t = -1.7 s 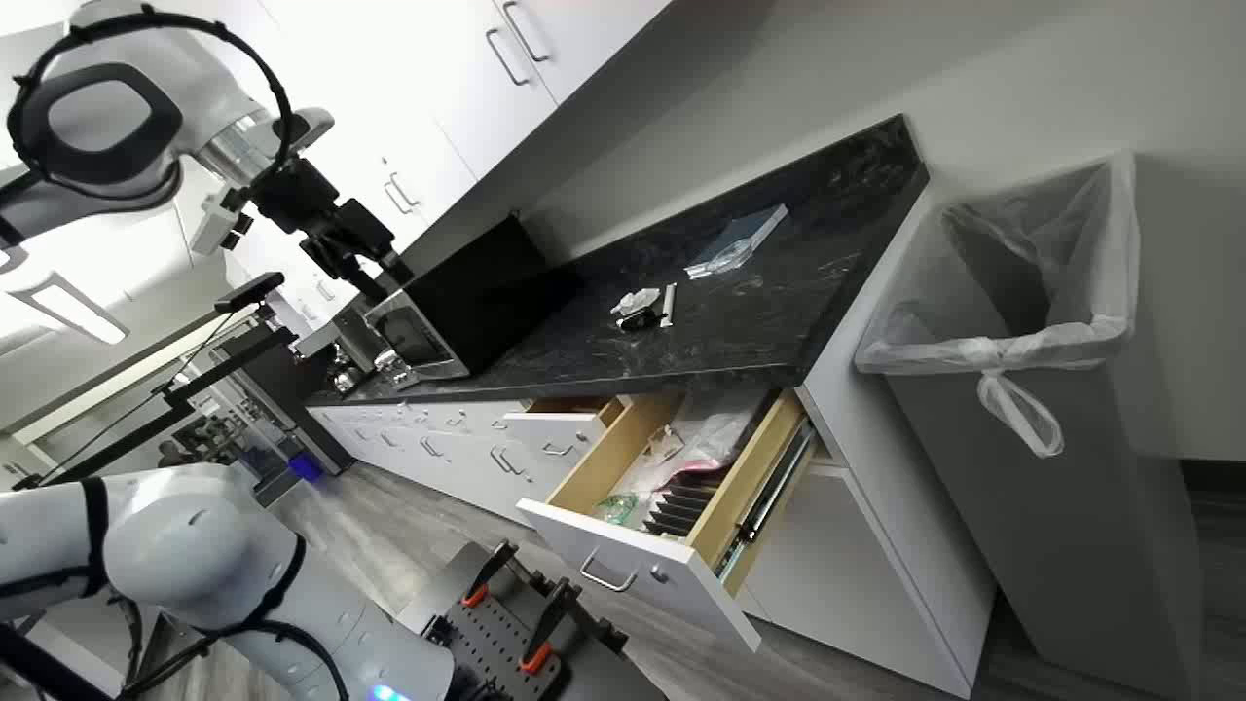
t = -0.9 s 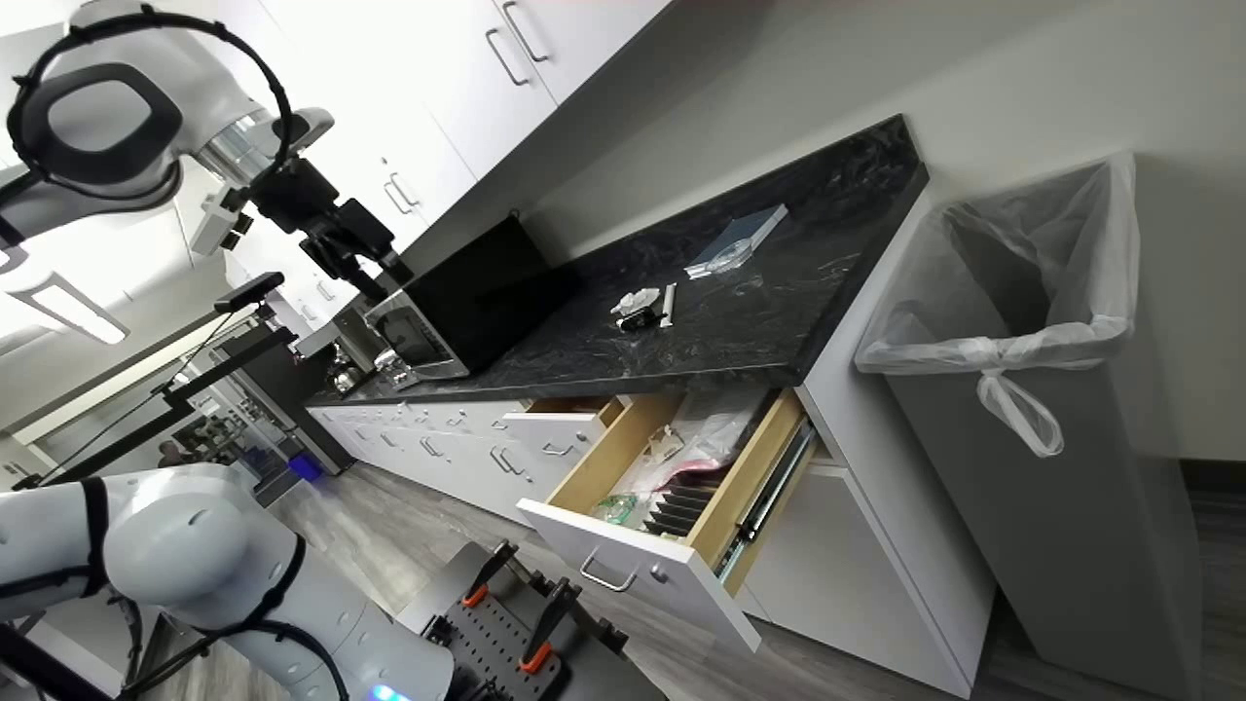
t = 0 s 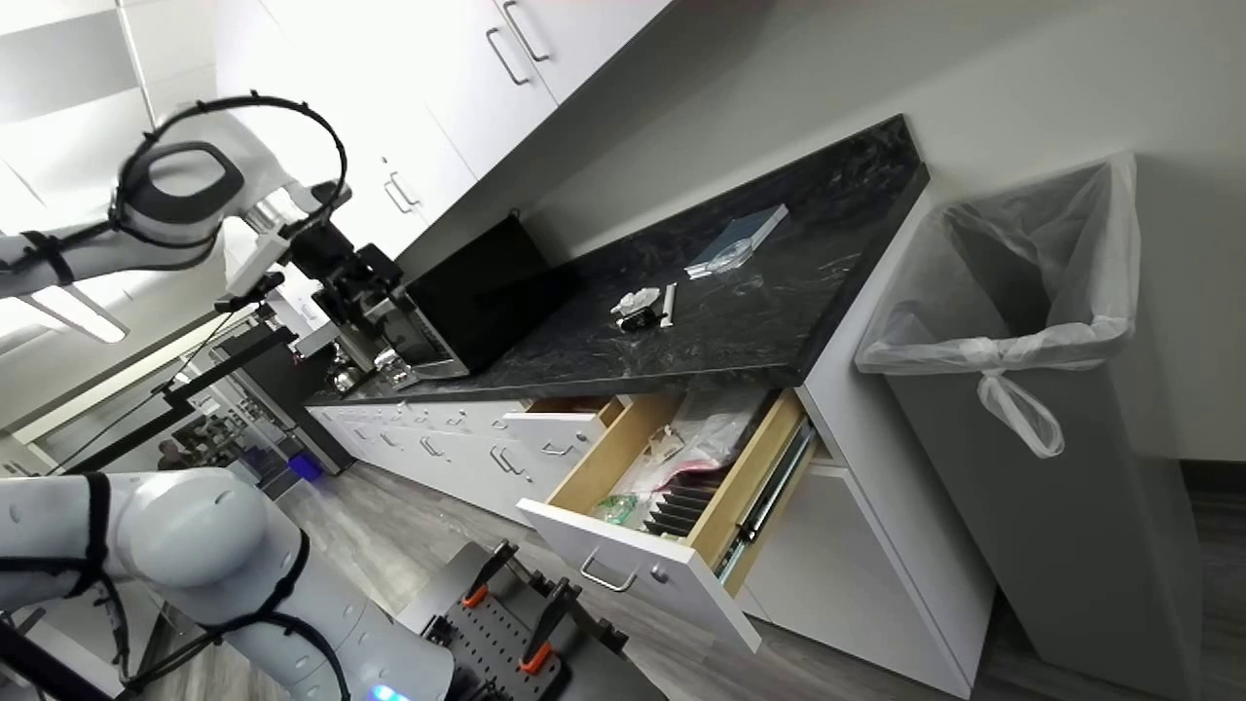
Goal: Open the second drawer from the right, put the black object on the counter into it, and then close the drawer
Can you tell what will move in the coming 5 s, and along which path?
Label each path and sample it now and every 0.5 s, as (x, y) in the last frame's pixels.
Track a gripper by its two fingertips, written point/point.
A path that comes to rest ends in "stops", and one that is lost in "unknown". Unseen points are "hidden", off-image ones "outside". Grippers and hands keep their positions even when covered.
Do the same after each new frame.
gripper: (412, 311)/(380, 335) (448, 384)/(414, 411) (456, 397)/(421, 423) (457, 430)/(422, 463) (486, 461)/(459, 497) (487, 458)/(460, 494) (502, 462)/(490, 503) (514, 462)/(513, 501) (512, 442)/(523, 479) (515, 436)/(529, 471) (526, 431)/(548, 461)

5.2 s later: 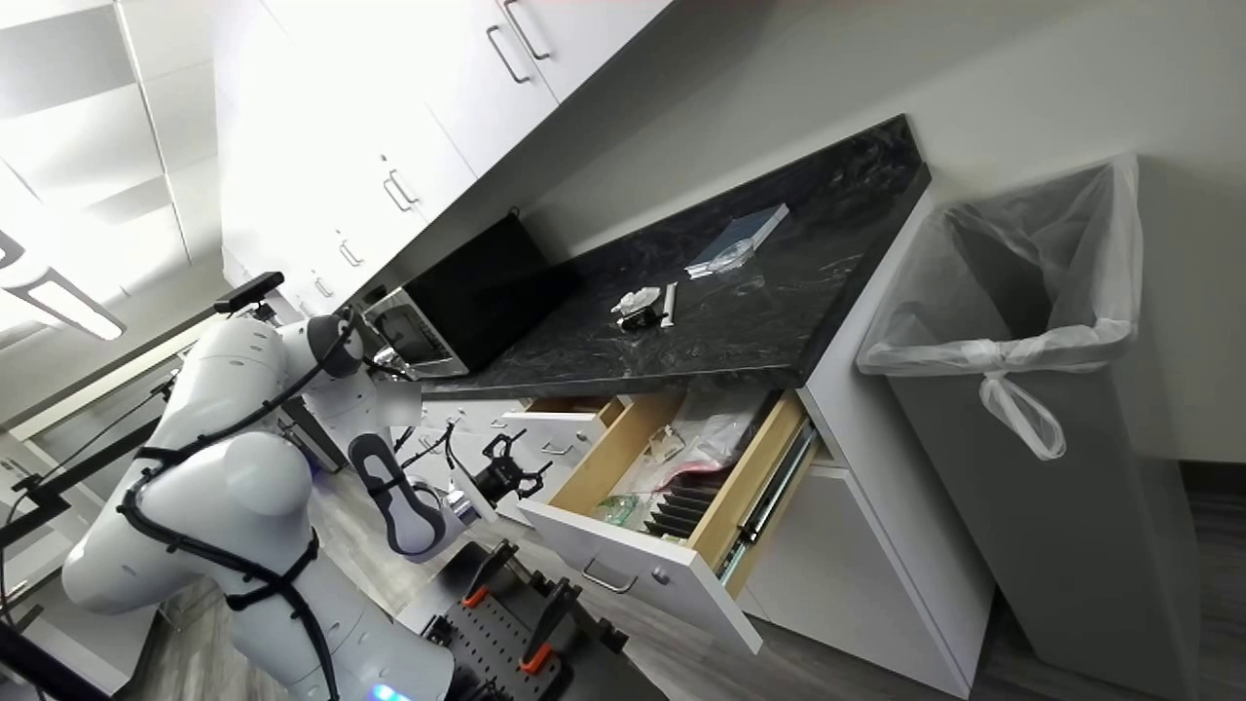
wooden drawer with white front: (567, 426) (567, 426) (567, 426) (567, 426) (562, 432) (552, 443) (543, 452) (533, 462) stops
gripper: (528, 432)/(551, 462) (531, 435)/(553, 464) (536, 436)/(553, 457) (547, 444)/(551, 450) (544, 452)/(546, 455) (525, 474)/(527, 477) (502, 499)/(505, 502) (484, 519)/(487, 524) (475, 514)/(486, 541) (421, 478)/(433, 516) (420, 414)/(433, 453)

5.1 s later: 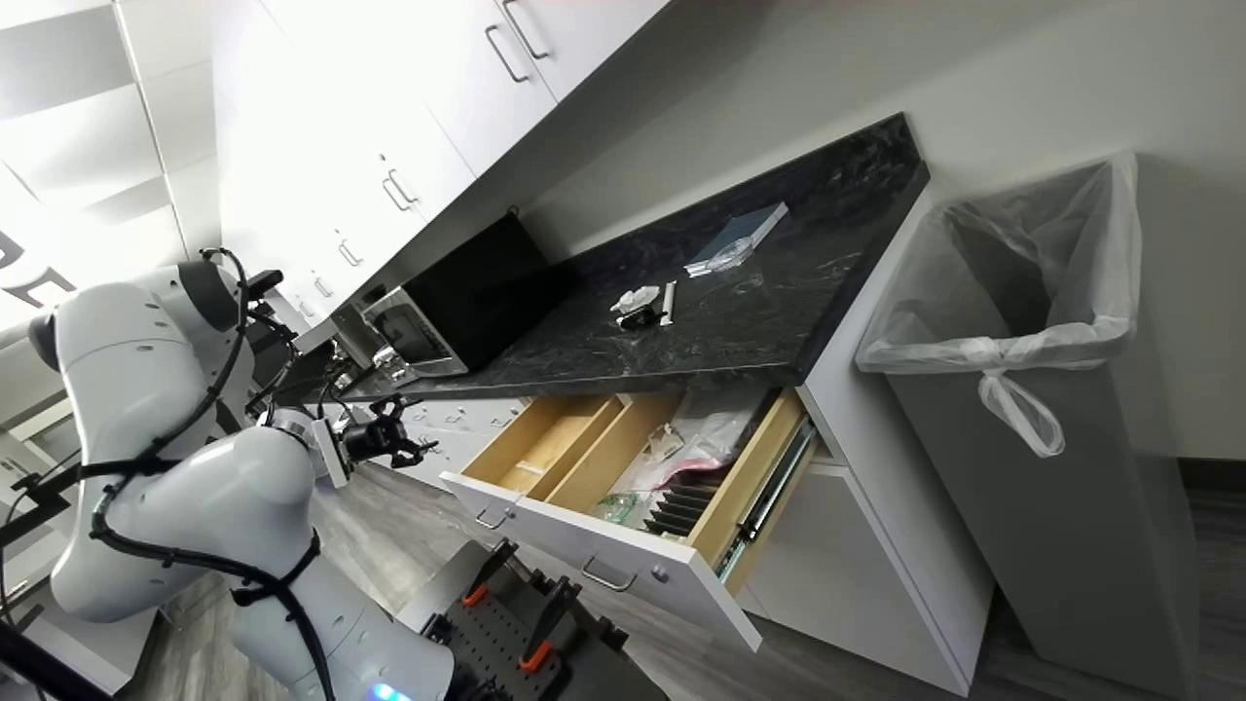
gripper: (423, 405)/(436, 445) (424, 408)/(439, 447) (435, 371)/(451, 407) (444, 339)/(454, 371) (449, 329)/(460, 361) (492, 258)/(499, 299) (513, 244)/(514, 287) (524, 254)/(524, 288) (536, 277)/(536, 296) (543, 290)/(541, 298) (577, 292)/(570, 284)

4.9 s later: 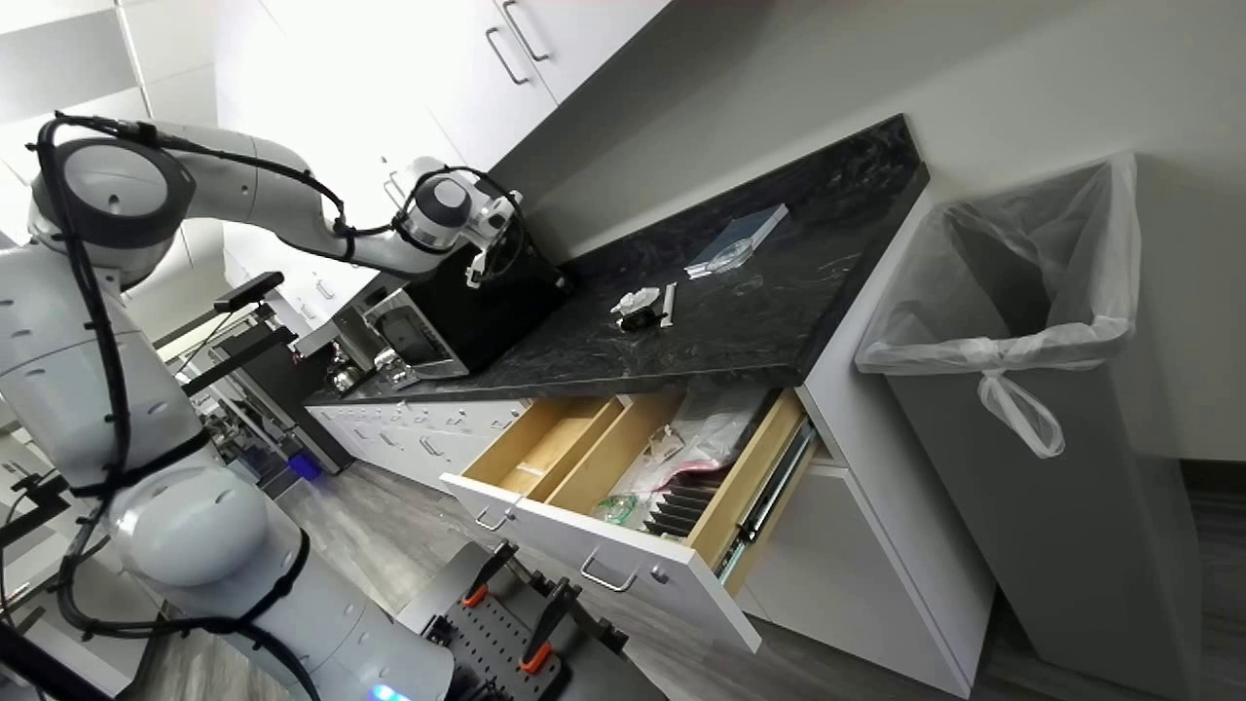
small black object: (641, 319) (641, 319) (641, 319) (641, 319) (641, 319) (641, 319) (641, 319) (639, 319) (597, 323) (543, 333) (515, 363)
gripper: (572, 290)/(566, 283) (586, 307)/(579, 293) (582, 309)/(582, 290) (589, 300)/(595, 279) (612, 315)/(618, 293) (621, 327)/(626, 306) (630, 331)/(633, 315) (633, 327)/(635, 321) (594, 330)/(593, 324) (527, 338)/(526, 333) (515, 366)/(514, 361)

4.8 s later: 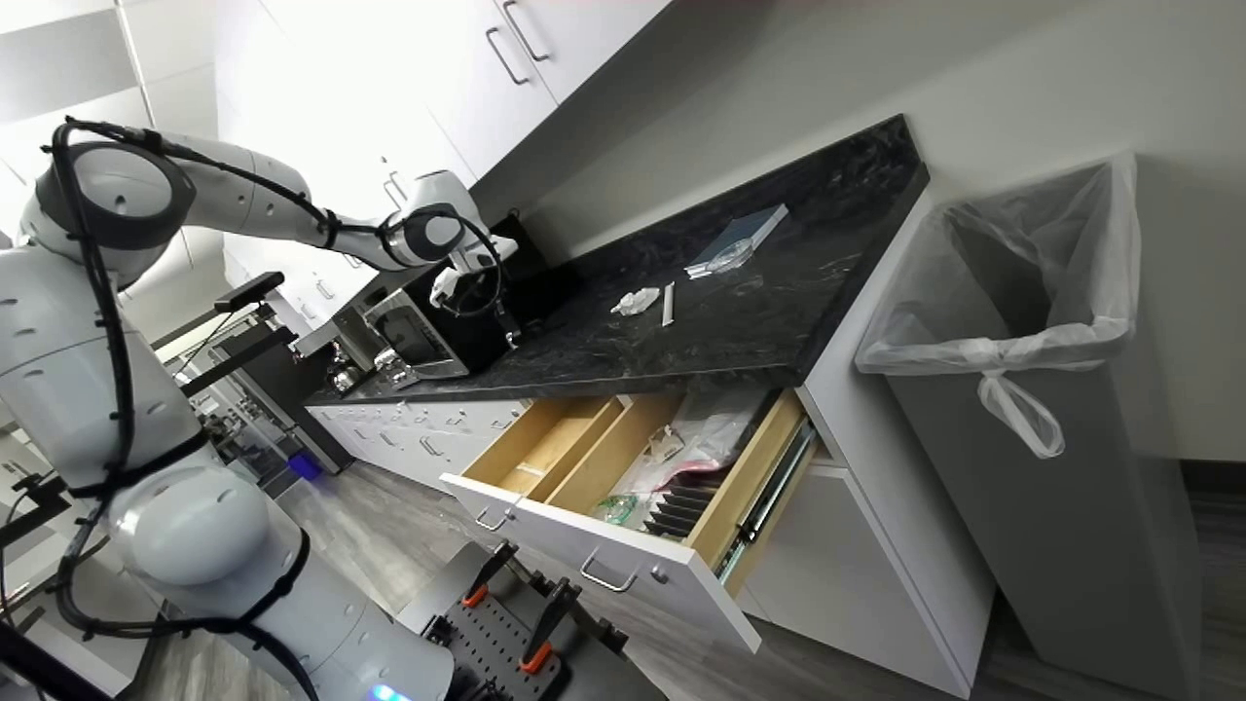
small black object: (528, 335) (499, 403) (516, 437) (538, 458) stops
gripper: (524, 342)/(523, 337) (489, 415)/(489, 411) (509, 446)/(508, 442) (534, 468)/(530, 463) (541, 475)/(533, 468) (515, 454)/(496, 444) (458, 437)/(442, 431) (396, 459)/(391, 451) (392, 474)/(390, 467) (392, 514)/(382, 514) (396, 536)/(381, 534)

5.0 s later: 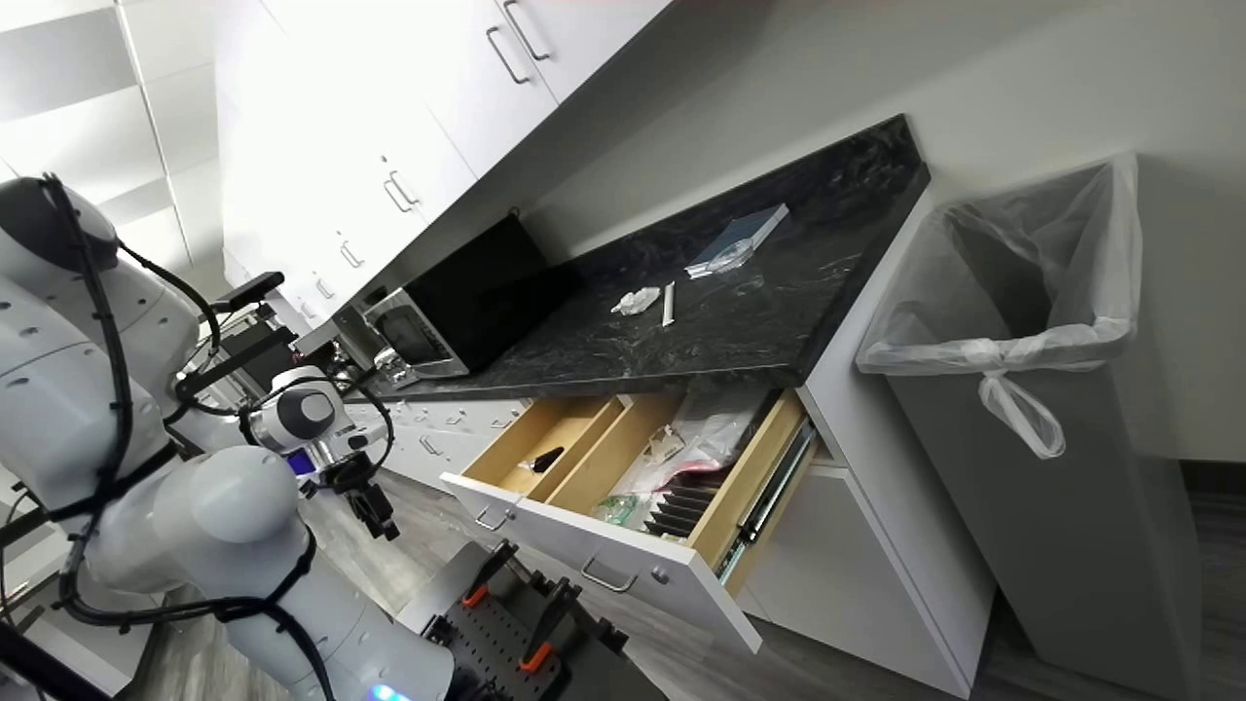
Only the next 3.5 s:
wooden drawer with white front: (530, 465) (530, 465) (531, 464) (537, 458) (548, 447) (556, 438) (561, 432) (567, 426)
small black object: (543, 460) (543, 460) (545, 458) (554, 449) (569, 433) (583, 418) (592, 409) (600, 403)
gripper: (396, 536)/(381, 534) (437, 528)/(427, 527) (472, 506)/(472, 506) (482, 494)/(482, 494) (501, 474)/(501, 474) (519, 449)/(519, 449) (530, 437)/(529, 437) (544, 423)/(544, 423)

